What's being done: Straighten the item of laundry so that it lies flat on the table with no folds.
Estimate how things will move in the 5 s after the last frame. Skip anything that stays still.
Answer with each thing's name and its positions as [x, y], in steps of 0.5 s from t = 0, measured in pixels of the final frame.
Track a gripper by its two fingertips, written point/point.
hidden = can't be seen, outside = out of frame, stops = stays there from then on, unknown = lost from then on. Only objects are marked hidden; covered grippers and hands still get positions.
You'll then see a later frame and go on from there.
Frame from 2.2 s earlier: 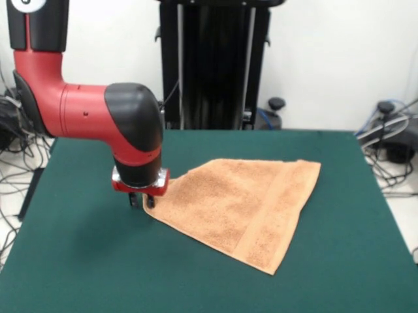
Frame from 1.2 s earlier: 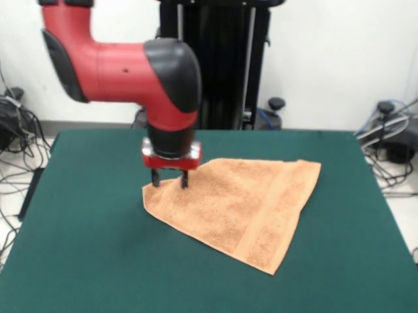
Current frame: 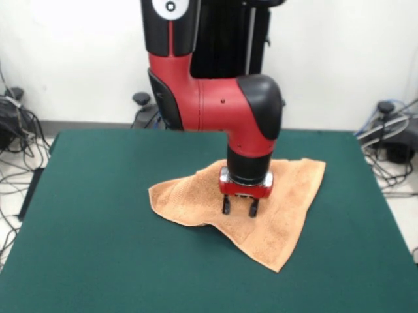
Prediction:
gripper: [250, 217]/[230, 215] [249, 218]/[230, 216] [249, 219]/[229, 217] [250, 218]/[230, 216] [253, 219]/[234, 217] [293, 219]/[273, 218] [302, 229]/[280, 227] [278, 245]/[258, 242] stops

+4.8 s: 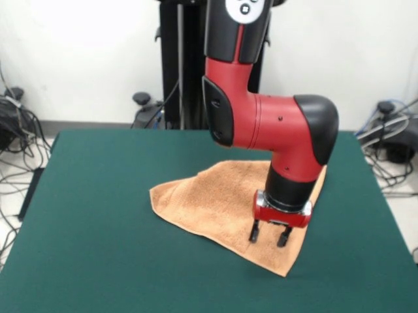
gripper: [279, 247]/[258, 244] [279, 247]/[258, 243] [282, 248]/[261, 243] [286, 240]/[265, 235] [296, 266]/[272, 260] [310, 270]/[287, 266] [308, 269]/[285, 264] [288, 278]/[265, 273] [270, 271]/[248, 265] [269, 269]/[248, 263] [278, 255]/[257, 250]

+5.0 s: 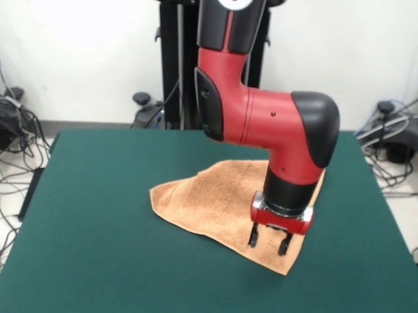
gripper: [279, 255]/[257, 249] [287, 252]/[265, 246] [289, 252]/[268, 247] [289, 254]/[268, 249] [289, 257]/[268, 251] [281, 258]/[281, 258] stops

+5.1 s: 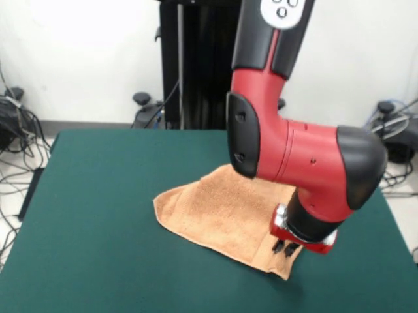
orange towel: [249, 213] [252, 234] [254, 248] [254, 255] stops
gripper: [283, 257]/[282, 257] [298, 263]/[298, 262] [309, 287]/[308, 287] outside outside outside outside [284, 266]/[260, 256] [268, 252]/[244, 242] [256, 248]/[233, 239] [247, 244]/[226, 237]

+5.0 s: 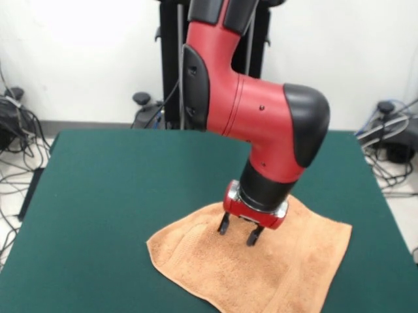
orange towel: [252, 257] [250, 251] [247, 234] [244, 225] [244, 225] [244, 225] [244, 226] [244, 227] [244, 229] [242, 239] [239, 251]
gripper: [248, 244]/[227, 236] [243, 244]/[222, 238] [237, 217]/[219, 210] [232, 181]/[214, 174] [226, 246]/[204, 241] [254, 259]/[230, 253] [258, 269]/[236, 264] [257, 273]/[244, 270] [253, 273]/[253, 273] [248, 288]/[248, 288] [236, 305]/[236, 305]

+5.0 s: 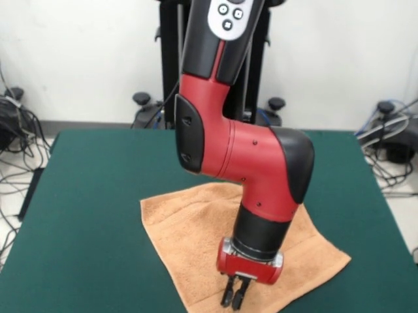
orange towel: [239, 252] [237, 254] [235, 260] [228, 276] [223, 281] [227, 271] stops
gripper: [234, 308]/[234, 308] outside outside outside outside outside outside [229, 272]/[206, 264] [246, 241]/[222, 232] [246, 229]/[223, 220] [241, 222]/[219, 214]

